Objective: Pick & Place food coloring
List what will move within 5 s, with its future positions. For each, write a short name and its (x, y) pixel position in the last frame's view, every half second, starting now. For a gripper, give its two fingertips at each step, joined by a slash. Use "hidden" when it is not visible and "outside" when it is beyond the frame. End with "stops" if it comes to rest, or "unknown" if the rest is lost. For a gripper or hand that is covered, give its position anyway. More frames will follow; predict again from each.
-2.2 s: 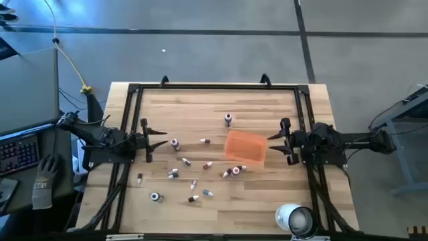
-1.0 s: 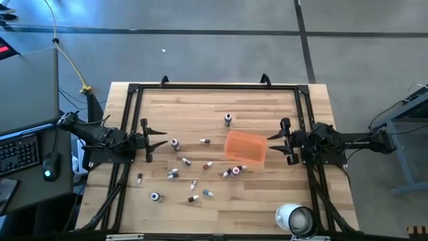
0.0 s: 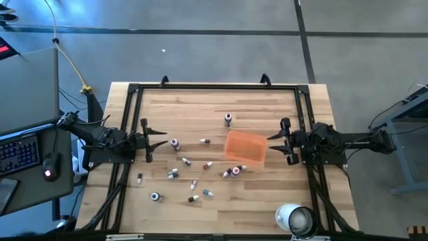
robot's left gripper: (167, 135)/(168, 142) (167, 135)/(168, 142) (167, 135)/(168, 142) (167, 135)/(168, 142) (167, 135)/(168, 142) (167, 135)/(168, 142) (167, 135)/(168, 142) (167, 135)/(168, 142) (167, 135)/(168, 142) (167, 134)/(168, 141) (165, 149)/(163, 157)

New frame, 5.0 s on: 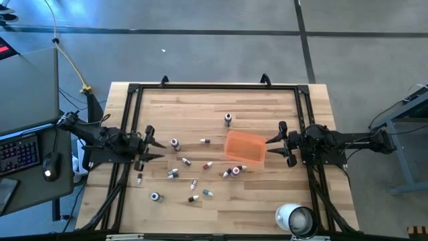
robot's left gripper: (165, 149)/(163, 157) (165, 139)/(165, 146) (165, 128)/(166, 135) (166, 142)/(165, 148) (167, 133)/(166, 139) (155, 119)/(155, 126) (148, 106)/(149, 114) (156, 112)/(157, 120) stops
robot's right gripper: (267, 150)/(265, 143) (270, 145)/(268, 138) (271, 137)/(270, 130) (270, 131)/(271, 124) (266, 123)/(268, 116) (236, 115)/(238, 109) (224, 115)/(226, 109) (224, 116)/(226, 111) (224, 120)/(225, 116) (226, 118)/(226, 116) (225, 114)/(225, 113)

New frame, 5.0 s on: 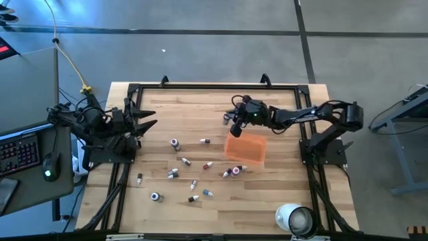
large dark food coloring bottle: (227, 118) (231, 133) stops
large pink food coloring bottle: (235, 171) (235, 171) (235, 171) (235, 171) (235, 171) (235, 171) (235, 171) (236, 168) (235, 164) (226, 153) (229, 144)
robot's right gripper: (225, 114)/(225, 113) (232, 130)/(232, 129) (230, 135)/(231, 133) (227, 132)/(229, 129) (225, 126)/(227, 122) (234, 168)/(233, 164) (233, 171)/(233, 167) (235, 169)/(234, 165) (235, 163)/(235, 162) (227, 155)/(227, 154) (232, 142)/(232, 140)

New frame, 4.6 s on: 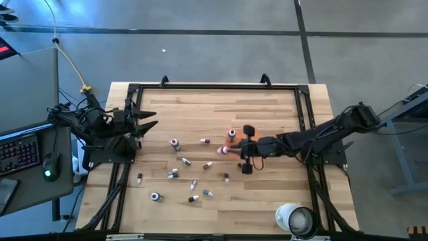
large pink food coloring bottle: (223, 151) (231, 143) (230, 141) stops
robot's left gripper: (157, 114)/(159, 122) (157, 114)/(159, 122) (157, 114)/(159, 122) (157, 114)/(159, 122) (157, 114)/(159, 122) (159, 116)/(162, 123) (167, 128)/(170, 134) (173, 135)/(176, 140) (174, 137)/(176, 142) (175, 139)/(176, 140) (180, 138)/(180, 138)
robot's right gripper: (227, 150)/(227, 148) (233, 141)/(233, 139) (236, 138)/(236, 137) (230, 139)/(230, 138) (225, 136)/(226, 131) (222, 129)/(223, 123) stops

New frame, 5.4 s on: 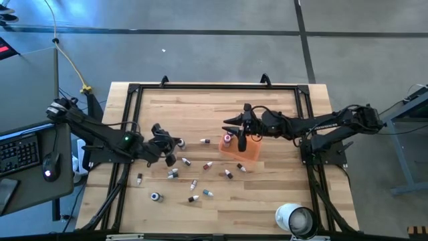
large purple food coloring bottle: (181, 145) (182, 147) (182, 147) (181, 146) (190, 146) (204, 148) (219, 147) (220, 144) stops
robot's left gripper: (181, 140)/(181, 140) (183, 143)/(183, 145) (181, 141)/(184, 146) (182, 136)/(183, 139) (184, 137)/(184, 138) (203, 139)/(203, 141) (223, 141)/(223, 143) (230, 138)/(230, 140) (228, 140)/(228, 141) (224, 135)/(225, 140) (218, 131)/(219, 136)
robot's right gripper: (222, 127)/(223, 122) (234, 126)/(235, 121) (234, 126)/(235, 121) (234, 127)/(235, 122) (234, 127)/(235, 122) (238, 128)/(239, 123) (243, 127)/(245, 122) stops

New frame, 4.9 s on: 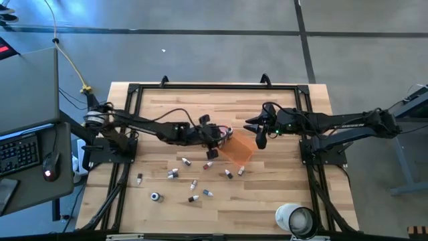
large blue food coloring bottle: (156, 197) (156, 197) (156, 197) (156, 197) (156, 197) (157, 197) (157, 197) (159, 196) (166, 187) (190, 163) (213, 145)
robot's left gripper: (222, 133)/(223, 138) (181, 149)/(180, 154) (160, 178)/(159, 183) (158, 190)/(156, 196) (157, 194)/(155, 201) (157, 195)/(155, 201) (156, 194)/(154, 200) (156, 194)/(155, 197) (161, 187)/(161, 188) (192, 161)/(193, 163) (216, 139)/(217, 140)

